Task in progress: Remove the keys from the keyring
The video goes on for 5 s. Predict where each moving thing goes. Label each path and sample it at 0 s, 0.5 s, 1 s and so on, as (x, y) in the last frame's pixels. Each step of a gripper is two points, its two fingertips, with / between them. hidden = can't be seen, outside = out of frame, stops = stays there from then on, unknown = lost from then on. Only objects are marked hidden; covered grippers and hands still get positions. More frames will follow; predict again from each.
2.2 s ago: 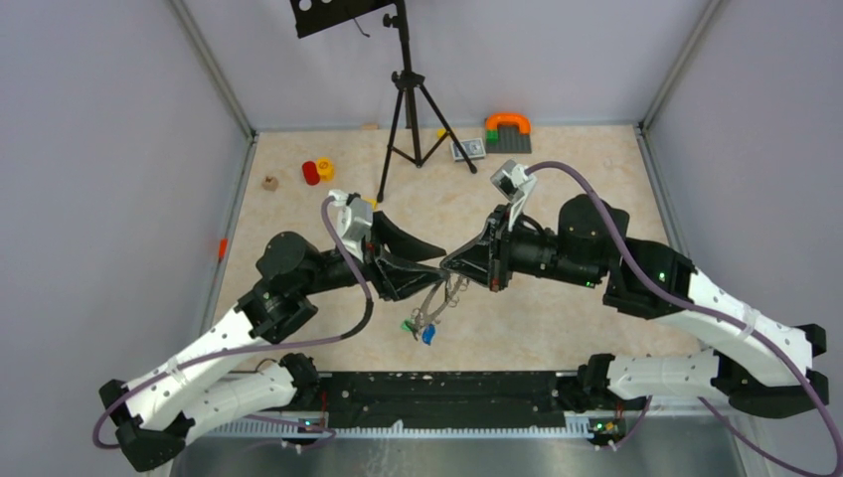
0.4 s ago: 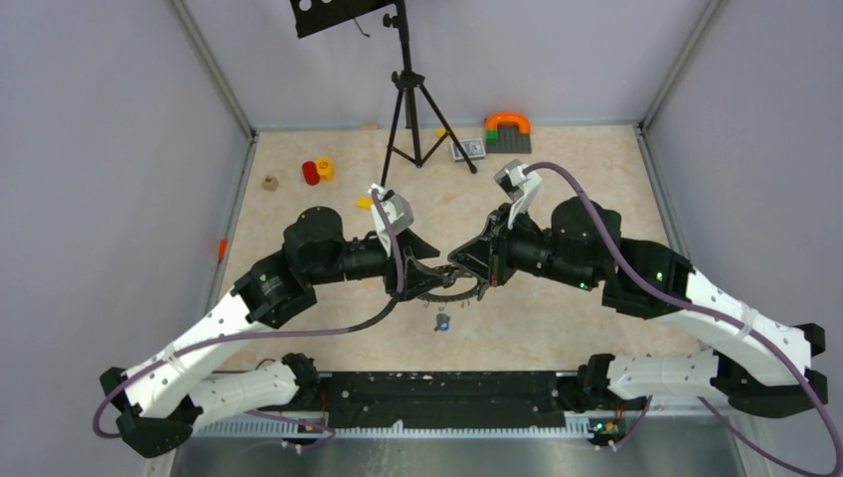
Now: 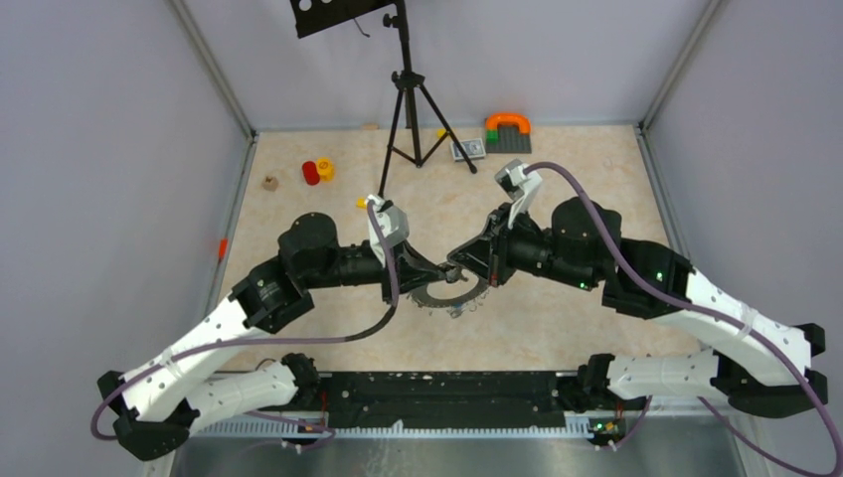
large metal keyring with tagged keys: (447, 287) (443, 290) (439, 281) (436, 266) (433, 262) (433, 261) (436, 257) (439, 257) (439, 261) (437, 266) (435, 269)
robot's left gripper: (447, 274)/(447, 274) (444, 278)/(444, 278) (442, 278)/(442, 278) (433, 247)/(433, 247) (433, 242)/(433, 242) (434, 242)/(434, 242) (434, 238)/(434, 238) (437, 239)/(437, 239) (439, 243)/(439, 243) stops
robot's right gripper: (450, 254)/(450, 254) (452, 255)/(454, 253) (465, 253)/(473, 246) (452, 282)/(459, 266) (448, 263)/(458, 245) (435, 261)/(447, 242) (431, 256)/(446, 236) (432, 250)/(444, 235) (440, 248)/(444, 243) (460, 253)/(463, 249) (471, 257)/(471, 257)

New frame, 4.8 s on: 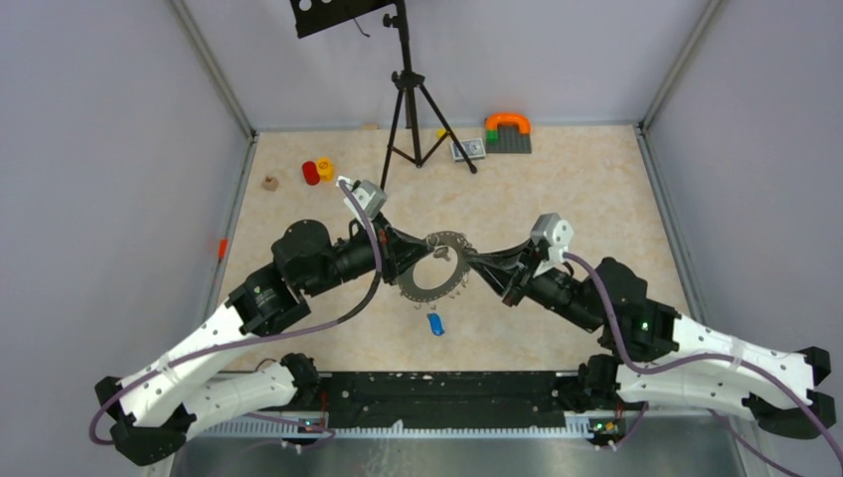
large metal keyring with tagged keys: (435, 268) (436, 273) (436, 276) (436, 274) (437, 274) (437, 276) (438, 277) (448, 273) (458, 270) (462, 283) (465, 300)
robot's left gripper: (434, 245)/(434, 245) (432, 247)/(432, 247) (437, 259)/(437, 259) (436, 256)/(436, 256) (437, 258)/(437, 258) (437, 257)/(437, 257) (436, 259)/(436, 259) (438, 265)/(438, 265) (441, 276)/(442, 280) (437, 265)/(442, 297) (440, 263)/(446, 296)
robot's right gripper: (467, 257)/(467, 257) (454, 274)/(464, 255) (439, 277)/(447, 257) (437, 277)/(444, 259) (435, 268)/(438, 261) (435, 265)/(436, 265) (443, 269)/(443, 269) (450, 266)/(450, 266) (456, 265)/(456, 265) (465, 270)/(465, 270) (472, 281)/(472, 281)

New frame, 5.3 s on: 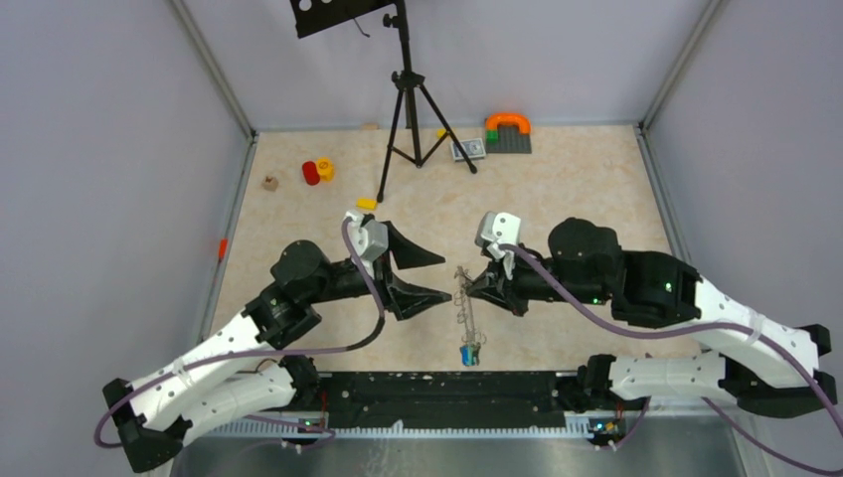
large metal keyring with tagged keys: (466, 311) (462, 286) (456, 303) (459, 304) (456, 301) (458, 294) (473, 290) (473, 301) (475, 313) stops
robot's left gripper: (447, 261)/(452, 295) (451, 263)/(455, 297) (452, 262)/(457, 295) (456, 266)/(460, 299) (459, 271)/(462, 297) (458, 282)/(458, 285) (453, 281)/(453, 281) (452, 283)/(452, 283) (454, 275)/(456, 302) (469, 286)/(467, 316) (473, 280)/(471, 311)
robot's right gripper: (468, 289)/(468, 289) (464, 278)/(464, 278) (463, 291)/(463, 291) (462, 290)/(462, 290) (459, 286)/(459, 286) (460, 288)/(460, 288) (469, 291)/(469, 291) (483, 294)/(483, 294) (486, 299)/(486, 299) (495, 300)/(495, 300) (486, 290)/(486, 290)

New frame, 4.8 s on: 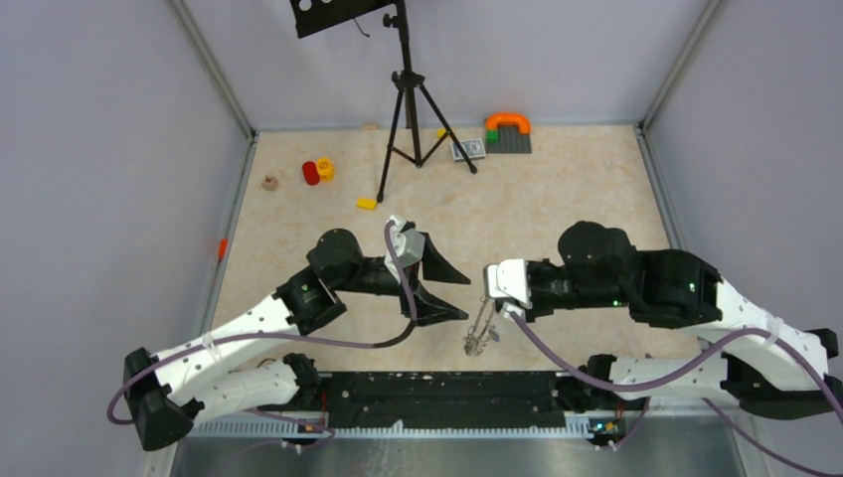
large metal keyring with tagged keys: (482, 321) (465, 302) (469, 308) (468, 302) (469, 303) (463, 302) (458, 300) stops
robot's left gripper: (472, 283)/(469, 314) (477, 279)/(476, 306) (479, 281)/(480, 292) (478, 286)/(478, 288) (475, 285)/(475, 285) (472, 282)/(472, 282) (469, 284)/(469, 284) (468, 283)/(468, 283) (465, 280)/(465, 280) stops
robot's right gripper: (490, 292)/(490, 292) (480, 286)/(480, 286) (478, 285)/(478, 285) (480, 284)/(480, 284) (487, 284)/(487, 284) (489, 287)/(489, 287) (483, 283)/(483, 283) (481, 281)/(481, 281) (477, 293)/(477, 293) (467, 293)/(467, 293) (473, 305)/(478, 286)

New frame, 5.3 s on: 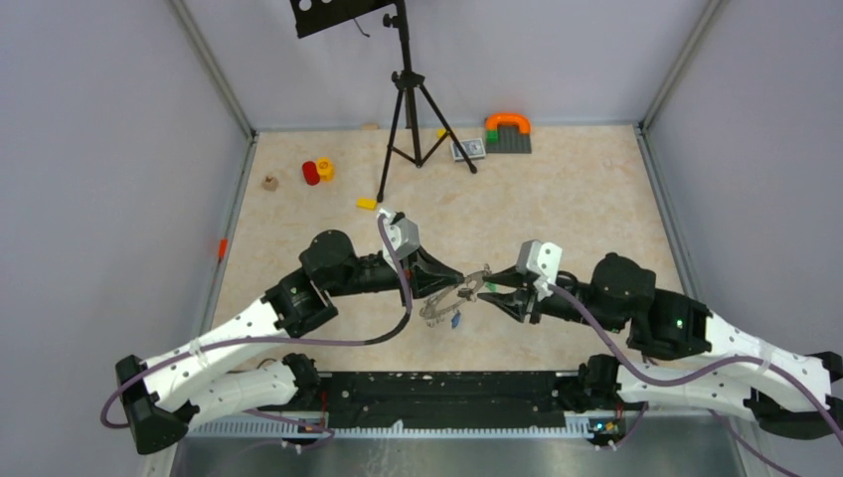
large metal keyring with tagged keys: (454, 295) (454, 297) (460, 318) (477, 349) stops
robot's left gripper: (465, 278)/(465, 278) (463, 280)/(463, 280) (463, 280)/(463, 280) (460, 278)/(460, 278) (433, 243)/(457, 272) (406, 245)/(440, 256) (440, 299)/(468, 318) (500, 359)/(523, 384) (486, 371)/(506, 389) (484, 381)/(492, 387) (487, 375)/(487, 375)
robot's right gripper: (477, 291)/(481, 280) (466, 280)/(470, 271) (463, 286)/(467, 277) (463, 288)/(468, 278) (462, 283)/(490, 257) (490, 262)/(496, 260) (518, 291)/(545, 294) (535, 284)/(560, 291) (541, 286)/(561, 292) stops

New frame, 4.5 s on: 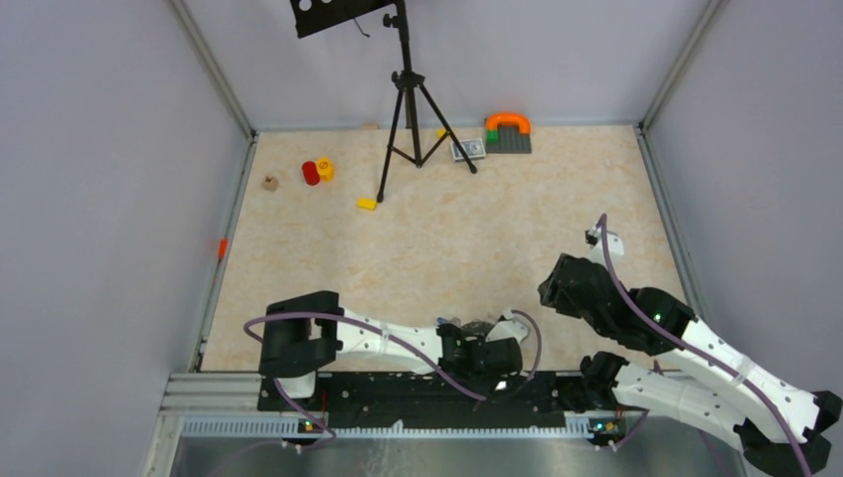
large metal keyring with tagged keys: (481, 352) (481, 347) (477, 334) (470, 314) (463, 294) (457, 278) stops
robot's left gripper: (483, 380)/(493, 388) (486, 376)/(486, 376) (481, 342)/(481, 342) (478, 300)/(478, 300) (471, 272)/(471, 272) (461, 260)/(461, 260) stops
robot's right gripper: (542, 287)/(558, 291) (543, 285)/(559, 290) (541, 277)/(556, 277) (518, 280)/(528, 275) (485, 301)/(490, 297) (465, 297)/(476, 290) (469, 290)/(480, 282) (462, 286)/(470, 278) (460, 277)/(471, 269) (457, 272)/(462, 267) (461, 275)/(461, 275)

